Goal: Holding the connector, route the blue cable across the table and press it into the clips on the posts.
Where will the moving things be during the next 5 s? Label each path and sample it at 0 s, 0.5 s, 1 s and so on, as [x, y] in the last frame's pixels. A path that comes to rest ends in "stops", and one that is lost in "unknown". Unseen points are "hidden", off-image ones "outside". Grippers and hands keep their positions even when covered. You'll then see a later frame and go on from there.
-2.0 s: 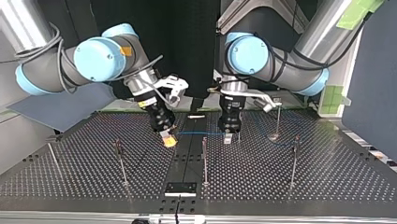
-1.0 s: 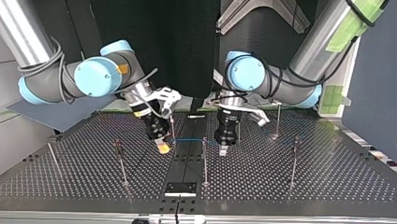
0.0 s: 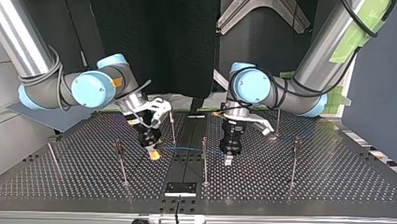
robot's left gripper: [227, 163] [228, 159] [223, 149] [219, 127] [205, 127] [189, 134] [183, 139] [178, 144] [175, 148] [180, 147] [181, 146]
robot's right gripper: [158, 150] [157, 155] [156, 155] [156, 155] [153, 156] [147, 157] stops

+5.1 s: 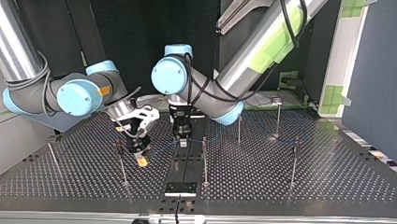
blue cable with connector: [241, 131] [239, 129] [239, 127] [238, 125] [238, 124] [238, 123] [237, 123] [236, 123] stops
robot's left gripper: [183, 145] [186, 133] [188, 125] [189, 116] [187, 113] [185, 113] [186, 113] [186, 117] [183, 125] stops
robot's right gripper: [147, 157] [151, 148] [151, 134] [149, 122] [150, 112] [153, 103] [147, 110] [144, 113] [140, 117] [141, 118] [137, 122]

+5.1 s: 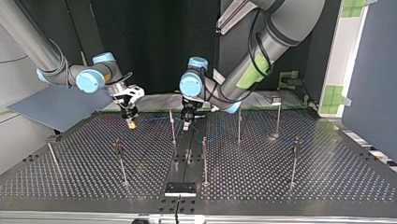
robot's left gripper: [186, 125] [180, 118] [175, 104] [161, 100] [157, 105] [153, 111] [154, 112] [152, 114] [154, 119] [157, 120] [157, 121]
robot's right gripper: [135, 122] [129, 122] [129, 122] [127, 122] stops

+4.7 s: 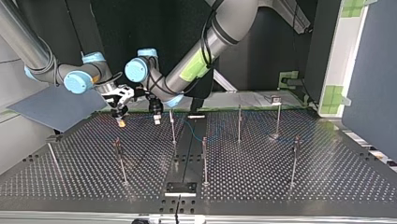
blue cable with connector: [228, 124] [228, 124] [226, 124] [223, 124] [219, 124] [216, 125] [213, 127] [212, 128] stops
robot's left gripper: [158, 120] [158, 120] [157, 117] [153, 116] [142, 123] [136, 129] [141, 142] [141, 148] [141, 156] stops
robot's right gripper: [125, 121] [125, 121] [125, 123] [119, 127] [109, 132] [99, 135] [96, 139] [91, 143] [93, 144] stops

